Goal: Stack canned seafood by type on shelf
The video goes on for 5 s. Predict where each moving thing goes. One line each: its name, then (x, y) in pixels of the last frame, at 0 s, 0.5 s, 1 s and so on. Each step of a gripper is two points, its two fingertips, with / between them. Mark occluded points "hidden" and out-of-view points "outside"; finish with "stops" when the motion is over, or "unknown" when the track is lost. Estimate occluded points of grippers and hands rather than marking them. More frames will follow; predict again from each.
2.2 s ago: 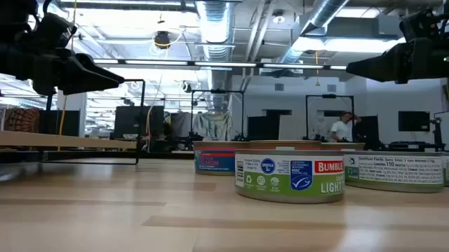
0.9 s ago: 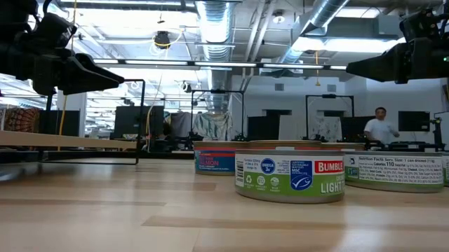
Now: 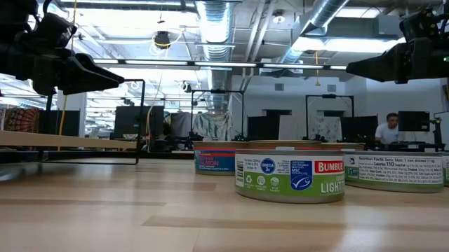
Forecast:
robot's left gripper: (122, 88)/(116, 95) (122, 88)/(116, 95) (122, 88)/(116, 95) (122, 88)/(116, 95) (123, 79)/(114, 76) (124, 69)/(116, 52) (124, 74)/(124, 54) (135, 33)/(129, 11) (191, 54)/(191, 41) (213, 100)/(213, 89) (214, 147)/(216, 139)
robot's right gripper: (349, 70)/(347, 72) (349, 70)/(347, 73) (349, 70)/(347, 73) (349, 70)/(347, 73) (349, 70)/(347, 73) (348, 61)/(346, 70) (348, 48)/(345, 60) (332, 62)/(332, 73) (332, 61)/(330, 74) (338, 81)/(336, 90) (341, 77)/(336, 87)

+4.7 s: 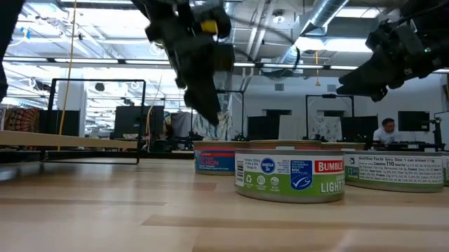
blue and pink salmon can: (224, 158) (224, 158) (220, 157) (214, 156) (208, 155) (194, 149) (187, 146) stops
robot's left gripper: (216, 127)/(217, 117) (217, 150)/(218, 145) (215, 146)/(215, 146) (208, 144)/(208, 144) (199, 145)/(199, 145) (184, 153)/(185, 153) (186, 130)/(186, 130) (205, 110)/(208, 111) (196, 119)/(208, 120) (190, 127)/(202, 130) (185, 136)/(192, 138)
robot's right gripper: (340, 82)/(337, 91) (339, 73)/(335, 83) (339, 71)/(335, 81) (343, 64)/(336, 76) (345, 63)/(338, 74) (345, 63)/(338, 75) (345, 63)/(338, 75) (345, 62)/(338, 74) (347, 53)/(338, 66) (360, 47)/(347, 63) (360, 49)/(346, 65)

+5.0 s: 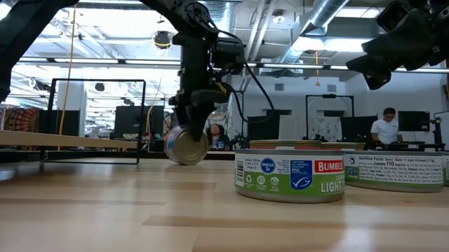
blue and pink salmon can: (187, 145) (201, 128) (130, 94) (88, 102) (49, 111) (35, 122) (35, 122) (37, 122) (52, 124) (63, 123) (63, 122)
robot's left gripper: (185, 136)/(192, 138) (199, 114)/(197, 108) (130, 82)/(118, 90) (86, 82)/(75, 92) (52, 96)/(37, 110) (80, 84)/(66, 97) (64, 87)/(43, 101) (72, 88)/(45, 102) (87, 98)/(61, 115) (103, 66)/(91, 76) (194, 91)/(204, 71)
robot's right gripper: (360, 49)/(346, 65) (358, 47)/(344, 62) (341, 32)/(332, 46) (349, 24)/(336, 41) (345, 29)/(332, 46) (344, 29)/(332, 46) (344, 29)/(332, 46) (344, 28)/(332, 46) (344, 29)/(332, 46) (344, 28)/(332, 46) (345, 36)/(333, 53)

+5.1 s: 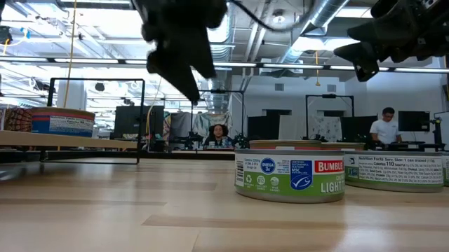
robot's left gripper: (200, 103)/(214, 83) (228, 128)/(250, 119) (237, 111)/(250, 102) (243, 132)/(253, 121) (252, 139)/(261, 129) (246, 143)/(253, 139) (252, 132)/(254, 134) (252, 113)/(252, 114) (237, 107)/(238, 108) (254, 121)/(255, 123) (253, 122)/(254, 123)
robot's right gripper: (346, 34)/(334, 51) (348, 33)/(336, 49) (347, 44)/(336, 59) (320, 37)/(316, 47) (313, 36)/(315, 42) (311, 41)/(312, 48) (310, 44)/(310, 51) (311, 69)/(311, 75) (303, 107)/(302, 111) (303, 138)/(298, 137) (294, 159)/(292, 157)

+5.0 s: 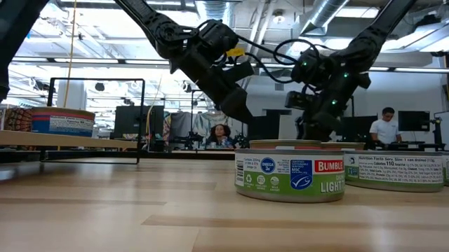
blue and pink salmon can: hidden (260, 156) (253, 150) (238, 146) (236, 146) (236, 146) (234, 146) (229, 146) (223, 146) (224, 146) (228, 146)
robot's left gripper: (253, 122)/(254, 123) (243, 143)/(244, 146) (230, 150)/(230, 153) (213, 143)/(213, 145) (207, 126)/(206, 129) (211, 109)/(207, 120) (218, 101)/(212, 115) (212, 106)/(210, 118) (205, 118)/(212, 121) (218, 105)/(239, 105) (222, 128)/(244, 130)
robot's right gripper: (294, 159)/(292, 157) (280, 156)/(277, 154) (265, 142)/(264, 141) (255, 130)/(253, 130) (264, 130)/(261, 132) (259, 133)/(258, 132) (253, 134)/(256, 134) (239, 147)/(243, 146) (251, 139)/(255, 138) (275, 118)/(278, 118) (287, 105)/(289, 106)

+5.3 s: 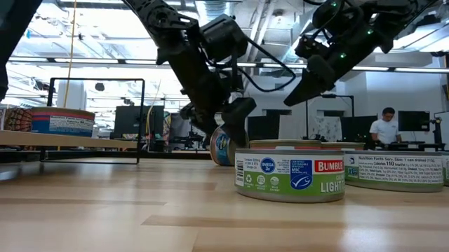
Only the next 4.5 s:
blue and pink salmon can: (230, 146) (227, 115) (155, 73) (94, 68) (73, 83) (67, 89) (66, 94) stops
robot's left gripper: (223, 138)/(242, 143) (228, 115)/(235, 118) (153, 50)/(144, 56) (89, 57)/(74, 63) (81, 73)/(67, 84) (71, 83)/(49, 96) (74, 75)/(40, 89) (153, 63)/(131, 69) (212, 54)/(215, 49) (238, 82)/(247, 85)
robot's right gripper: (285, 103)/(287, 104) (296, 103)/(297, 104) (298, 63)/(301, 70) (284, 44)/(288, 53) (275, 23)/(280, 35) (276, 22)/(281, 34) (276, 22)/(281, 34) (283, 58)/(288, 65) (303, 116)/(309, 118) (299, 121)/(305, 123)

